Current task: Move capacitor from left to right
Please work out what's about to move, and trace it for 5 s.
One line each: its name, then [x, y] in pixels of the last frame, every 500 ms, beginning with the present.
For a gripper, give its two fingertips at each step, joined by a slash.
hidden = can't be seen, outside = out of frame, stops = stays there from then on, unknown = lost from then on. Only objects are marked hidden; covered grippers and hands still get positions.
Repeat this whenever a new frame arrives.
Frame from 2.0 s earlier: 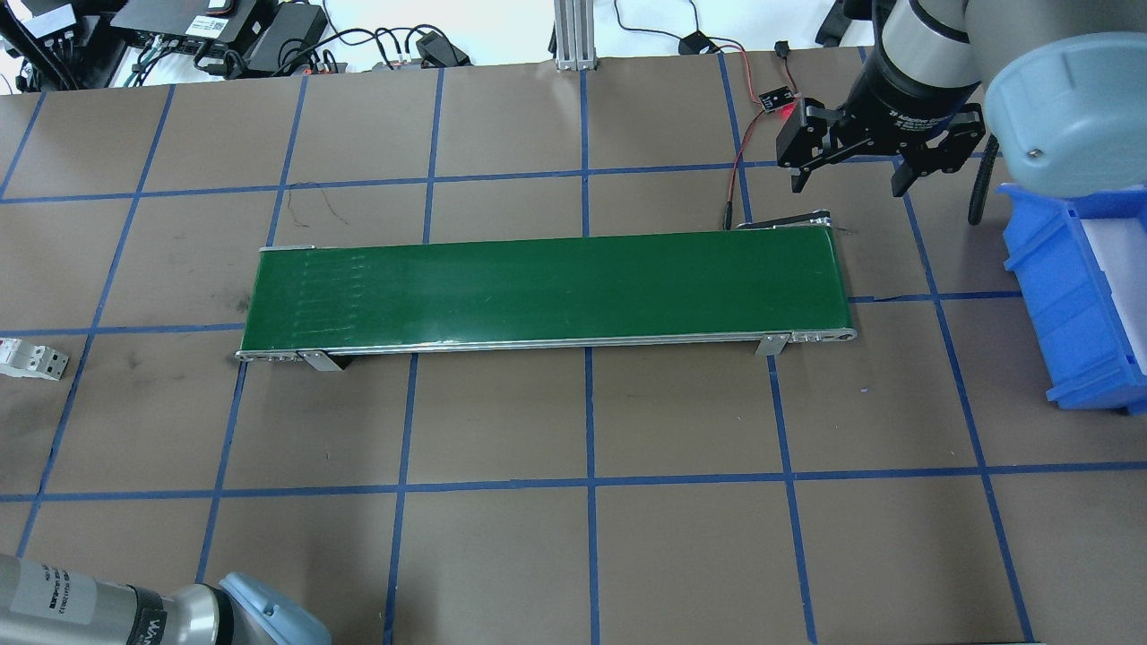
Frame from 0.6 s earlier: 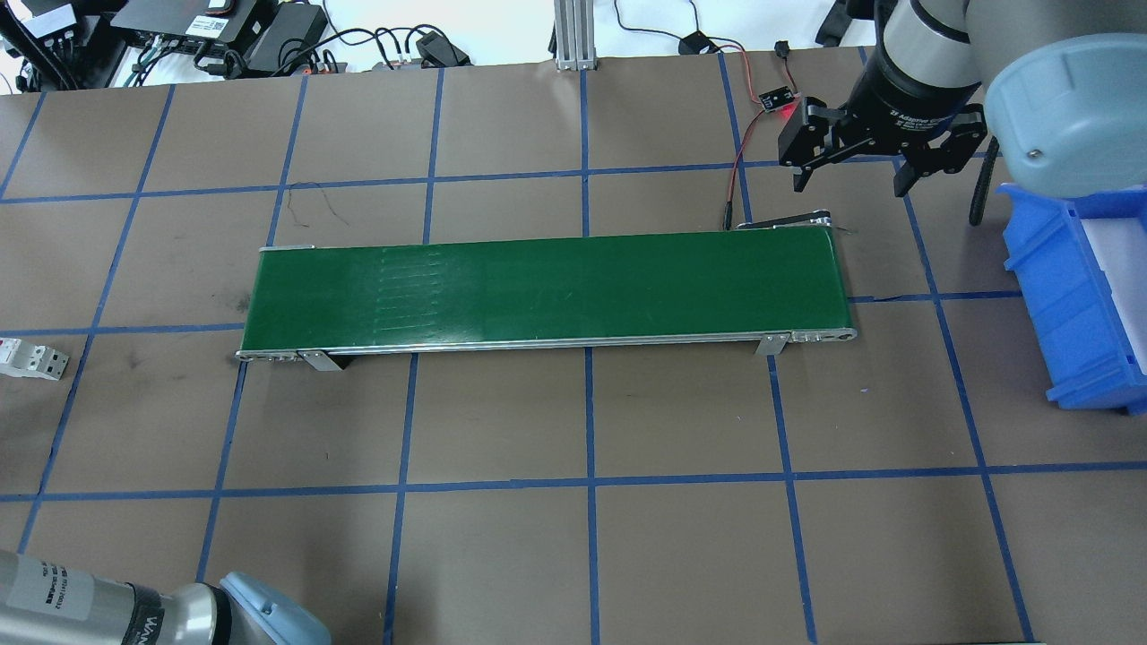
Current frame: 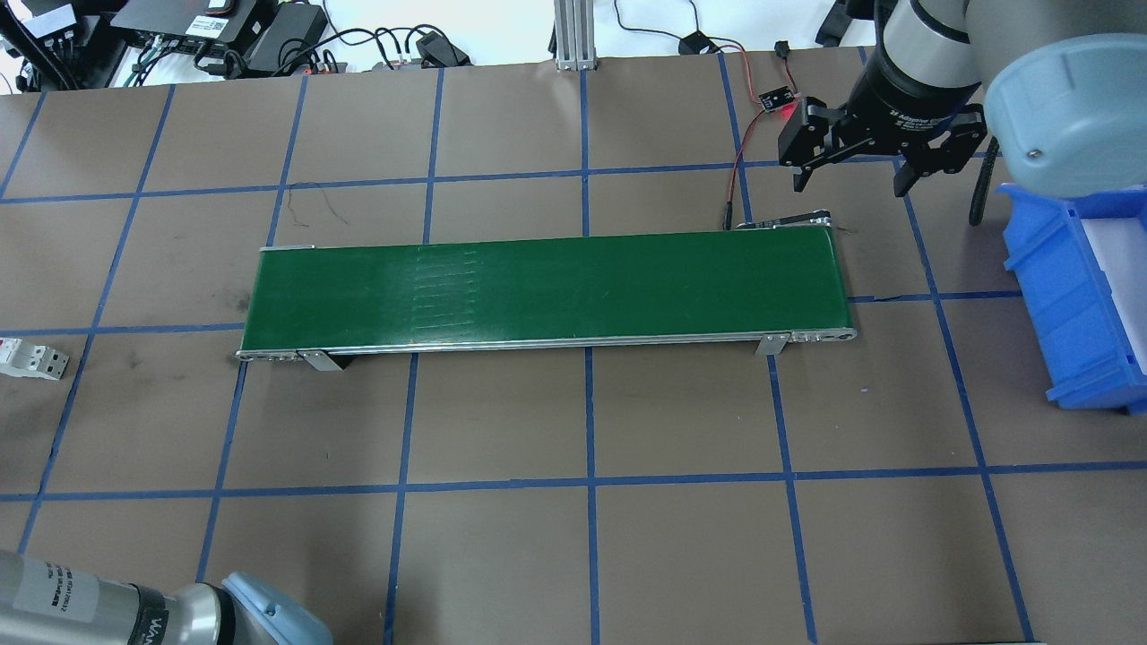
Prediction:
dark cylindrical capacitor: hidden hidden hidden [179, 278] [265, 271] [317, 253] [333, 271] [337, 288] [330, 298] [349, 296] [397, 292]
robot's left gripper: outside outside outside/[30, 306] [136, 282]/[165, 278] [267, 273]/[291, 264] [315, 247]/[337, 239] [326, 270]/[348, 263] [328, 289]/[351, 283] [307, 289]/[351, 277] [252, 217]/[327, 196] [227, 197]/[304, 176]
robot's right gripper: [801, 183]/[894, 189] [801, 183]/[894, 189] [801, 183]/[894, 189] [802, 183]/[895, 188] [802, 183]/[895, 188] [802, 184]/[895, 189] [802, 185]/[895, 190] [802, 185]/[895, 190] [802, 185]/[896, 190] [798, 188]/[891, 193] [783, 201]/[872, 206]

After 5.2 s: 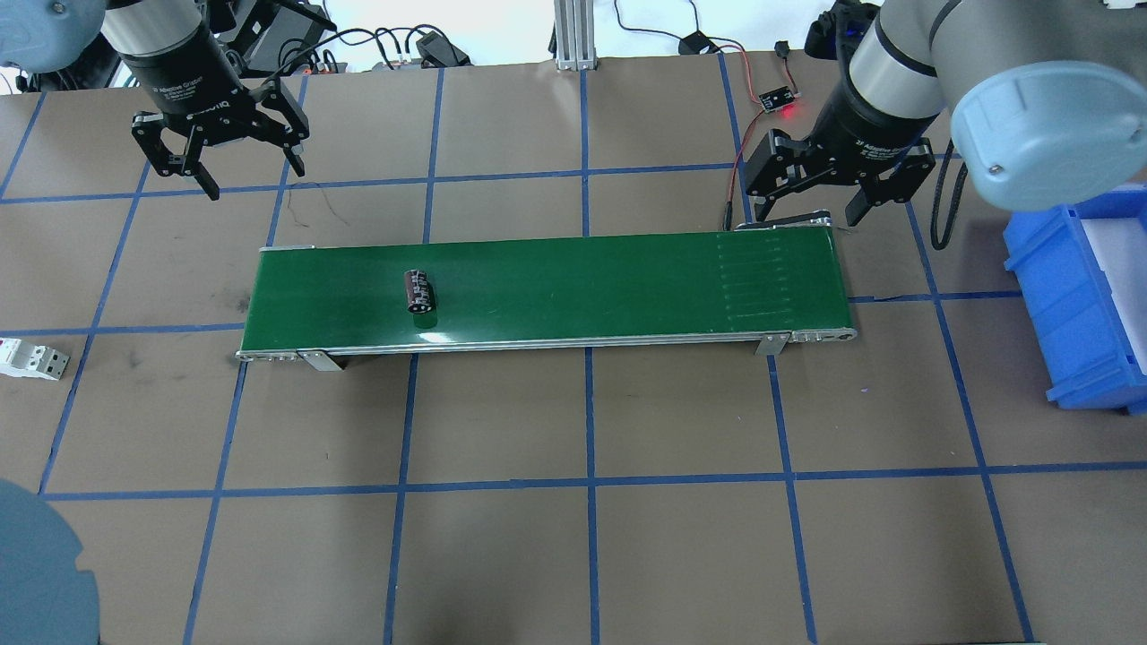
dark cylindrical capacitor: [418, 290] [441, 290] [465, 290] [487, 290] [508, 290] [543, 288] [574, 288] [601, 287] [629, 285] [661, 285] [686, 285]
robot's left gripper: [222, 195]/[300, 173] [119, 175]/[204, 145] [34, 154]/[132, 119] [22, 147]/[123, 112] [22, 145]/[124, 110] [28, 136]/[128, 101] [126, 170]/[220, 145] [174, 169]/[264, 159] stops
robot's right gripper: [763, 213]/[848, 218] [751, 225]/[831, 227] [744, 225]/[820, 225] [740, 231]/[813, 231] [734, 235]/[804, 235] [726, 234]/[795, 240] [704, 248]/[767, 253] [679, 261]/[745, 263] [670, 271]/[734, 272] [666, 276]/[728, 277] [667, 281]/[726, 281]

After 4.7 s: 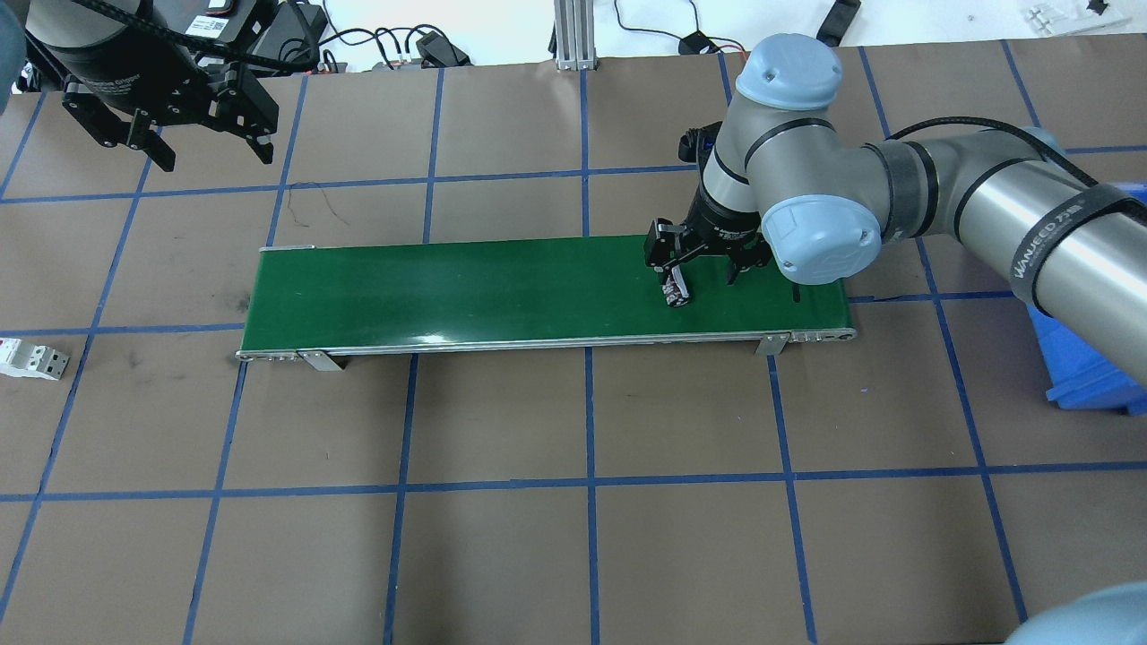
dark cylindrical capacitor: [674, 285] [697, 285] [714, 283] [765, 260] [877, 218] [1062, 212] [1095, 232] [1128, 252] [1140, 268] [1133, 280] [1127, 292]
robot's right gripper: [666, 277]/[727, 278] [672, 283]/[725, 283] [696, 281]/[725, 281] [742, 250]/[767, 251] [864, 205]/[893, 204] [1041, 195]/[1074, 194] [1122, 215]/outside outside [1131, 265]/outside [1119, 283]/[1145, 284] [1121, 286]/outside

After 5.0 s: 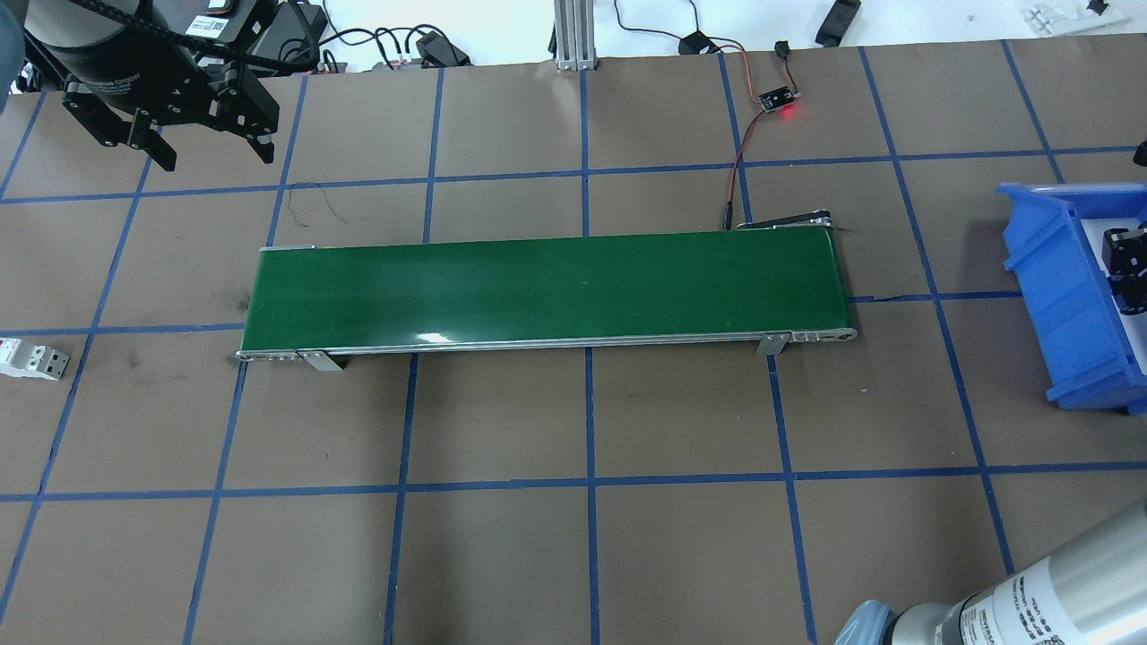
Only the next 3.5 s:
robot's right gripper: [1121, 286]/outside [1119, 279]/outside outside outside [1021, 134]/[1120, 147] [891, 138]/[987, 153] [792, 153]/[884, 170] [782, 156]/[875, 172]

